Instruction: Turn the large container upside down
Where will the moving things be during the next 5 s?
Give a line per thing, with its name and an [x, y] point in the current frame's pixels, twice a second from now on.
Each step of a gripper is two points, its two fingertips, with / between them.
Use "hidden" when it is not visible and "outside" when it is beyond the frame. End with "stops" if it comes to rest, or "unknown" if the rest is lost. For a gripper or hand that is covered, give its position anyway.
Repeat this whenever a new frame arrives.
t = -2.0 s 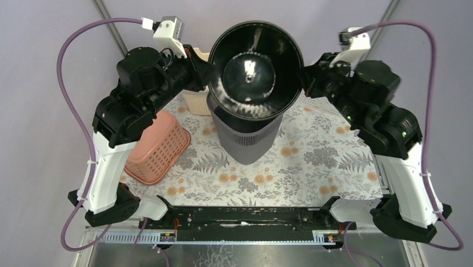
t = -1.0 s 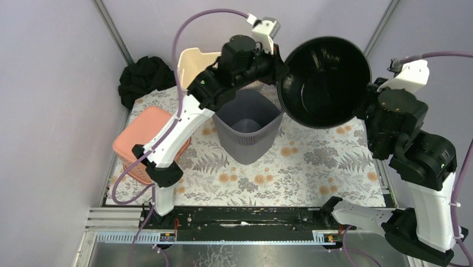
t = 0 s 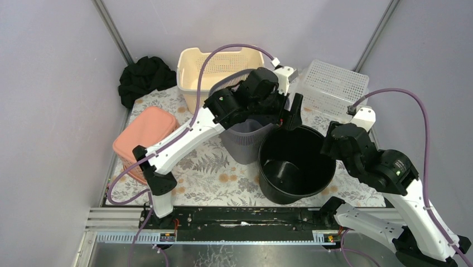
black round bin: [296, 164] [288, 166] [287, 166] [287, 166] [287, 166] [287, 166] [287, 166] [286, 165] [270, 160] [256, 139] [234, 143]
grey mesh bin: [247, 116] [248, 115] [248, 115] [273, 101] [307, 96] stops
robot's left gripper: [281, 111]/[302, 121] [218, 120]/[242, 126] [215, 148]/[234, 149] [235, 129]/[249, 128] [257, 100]/[271, 98] [234, 110]/[251, 108] [211, 102]/[231, 99] [191, 118]/[212, 115] [188, 123]/[209, 120] [180, 122]/[201, 118] [178, 124]/[199, 120]
robot's right gripper: [324, 139]/[342, 143] [315, 129]/[335, 131] [301, 127]/[321, 128] [298, 133]/[317, 133] [293, 141]/[309, 140] [276, 154]/[290, 151] [250, 179]/[264, 169] [256, 180]/[261, 176] [242, 164]/[243, 163] [262, 130]/[263, 130] [258, 129]/[258, 130]

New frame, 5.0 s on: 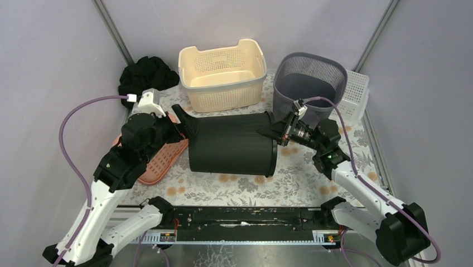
black round bin: [234, 143] [230, 144] [228, 140] [215, 138] [217, 138] [229, 137] [235, 136] stops
pink basket: [152, 145] [152, 145] [151, 144] [150, 144] [150, 144] [150, 144] [150, 144] [150, 144] [150, 144] [147, 142] [137, 133]
robot's left gripper: [178, 124]/[199, 119] [182, 128]/[202, 124] [194, 128]/[212, 125] [183, 118]/[203, 113] [211, 112]/[228, 111] [236, 129]/[251, 130] [193, 132]/[211, 124] [166, 158]/[181, 138] [163, 166]/[173, 144] [156, 158]/[166, 138] [170, 131]/[186, 118]
robot's right gripper: [258, 129]/[258, 130] [260, 132]/[260, 133] [259, 131]/[259, 131] [238, 130]/[238, 132] [240, 142]/[242, 150] [248, 164]/[257, 170] [250, 168]/[261, 173] [249, 169]/[259, 172] stops

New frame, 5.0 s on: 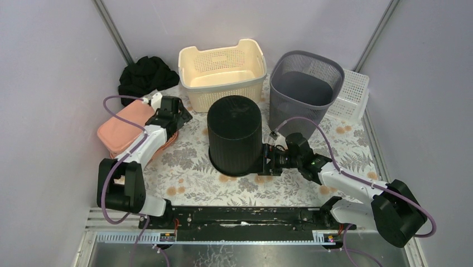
pink basket: [137, 133] [137, 134] [137, 134] [137, 133] [133, 127] [132, 122] [132, 122] [132, 122] [133, 119] [135, 114] [144, 103]
robot's left gripper: [171, 128]/[187, 116] [164, 138]/[180, 121] [143, 156]/[153, 134] [137, 150]/[147, 130] [145, 134]/[157, 117] [156, 111]/[169, 97] [165, 94]/[182, 80] [137, 139]/[148, 120] [121, 155]/[129, 134] [121, 149]/[129, 130] [125, 141]/[136, 124]
robot's right gripper: [247, 171]/[258, 174] [247, 170]/[257, 172] [246, 170]/[256, 172] [243, 167]/[254, 167] [243, 168]/[254, 168] [244, 165]/[255, 166] [258, 150]/[272, 154] [259, 147]/[272, 152] [258, 150]/[270, 155] [258, 149]/[270, 155] [257, 143]/[270, 148]

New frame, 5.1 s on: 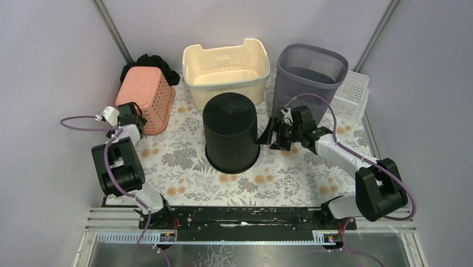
black round bin: [231, 133] [229, 131] [229, 131] [227, 131] [209, 138] [178, 147] [142, 149] stops
grey mesh bin: [309, 88] [310, 86] [310, 91] [308, 87] [299, 84] [294, 90] [292, 91] [292, 91] [292, 91] [293, 91] [296, 98]
robot's left gripper: [126, 140]/[136, 123] [126, 133]/[138, 116] [130, 132]/[142, 114] [147, 120]/[162, 104] [146, 110]/[162, 95] [150, 111]/[167, 98] [147, 106]/[164, 92] [150, 101]/[167, 90] [153, 102]/[171, 92] [155, 104]/[173, 94] [156, 106]/[174, 97]
robot's right gripper: [257, 142]/[270, 147] [256, 141]/[269, 146] [265, 142]/[278, 147] [264, 124]/[275, 131] [237, 131]/[248, 137] [207, 156]/[219, 160] [179, 156]/[191, 158] [231, 101]/[248, 95] [268, 93]/[286, 87] [268, 100]/[277, 96] [271, 99]/[272, 99]

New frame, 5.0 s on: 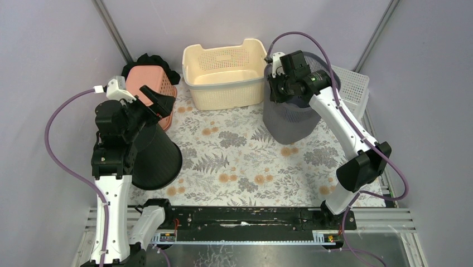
grey mesh bin: [299, 97] [263, 112] [251, 130] [248, 108] [245, 116] [233, 121] [222, 122] [219, 114] [215, 108] [231, 123] [249, 125]
robot's left gripper: [156, 106]/[174, 97] [156, 104]/[175, 96] [142, 114]/[164, 107] [144, 116]/[166, 107] [153, 105]/[173, 95] [162, 107]/[180, 99] [170, 108]/[187, 99] [185, 94]/[201, 86] [196, 76]/[214, 69] [234, 93]/[251, 91] [249, 110]/[267, 109]
robot's right gripper: [272, 99]/[272, 99] [267, 97]/[267, 97] [262, 109]/[263, 110] [280, 90]/[280, 90] [279, 99]/[279, 99] [260, 108]/[259, 109] [251, 105]/[251, 105] [252, 101]/[252, 101] [252, 101]/[247, 109] [264, 123]/[263, 134] [284, 131]/[293, 144]

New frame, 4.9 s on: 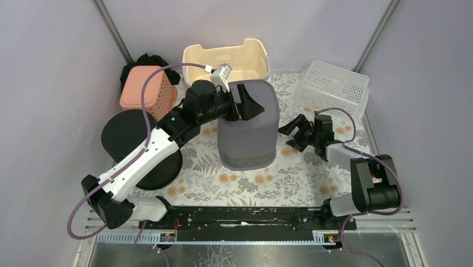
grey mesh bin: [248, 125] [250, 124] [250, 124] [250, 124] [250, 124] [275, 119] [305, 115] [341, 114] [347, 114] stops
robot's left gripper: [247, 108]/[265, 107] [253, 107]/[271, 106] [252, 107]/[271, 107] [231, 104]/[250, 104] [196, 124]/[216, 117] [206, 135]/[225, 128] [268, 129]/[287, 126] [290, 126]/[309, 125] [268, 98]/[289, 95] [233, 70]/[250, 61] [234, 83]/[252, 78]
robot's right gripper: [278, 130]/[287, 142] [325, 119]/[332, 132] [339, 107]/[344, 119] [346, 95]/[352, 108] [345, 78]/[354, 92] [324, 98]/[333, 107] [320, 102]/[329, 110] [321, 99]/[329, 107] [316, 93]/[324, 100] [291, 100]/[301, 105] [291, 103]/[302, 108]

